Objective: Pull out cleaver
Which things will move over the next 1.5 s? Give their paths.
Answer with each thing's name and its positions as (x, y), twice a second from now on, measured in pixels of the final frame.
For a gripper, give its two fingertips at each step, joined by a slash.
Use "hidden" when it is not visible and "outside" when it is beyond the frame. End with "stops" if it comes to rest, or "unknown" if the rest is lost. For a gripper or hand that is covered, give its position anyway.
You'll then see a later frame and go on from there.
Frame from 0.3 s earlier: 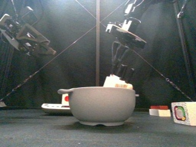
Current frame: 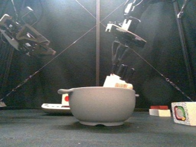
cleaver with black handle: (112, 84) (115, 77) (119, 70) (119, 61)
right gripper: (114, 64)/(117, 65) (116, 57)/(120, 58) (121, 49)/(124, 50) (122, 41)/(125, 42)

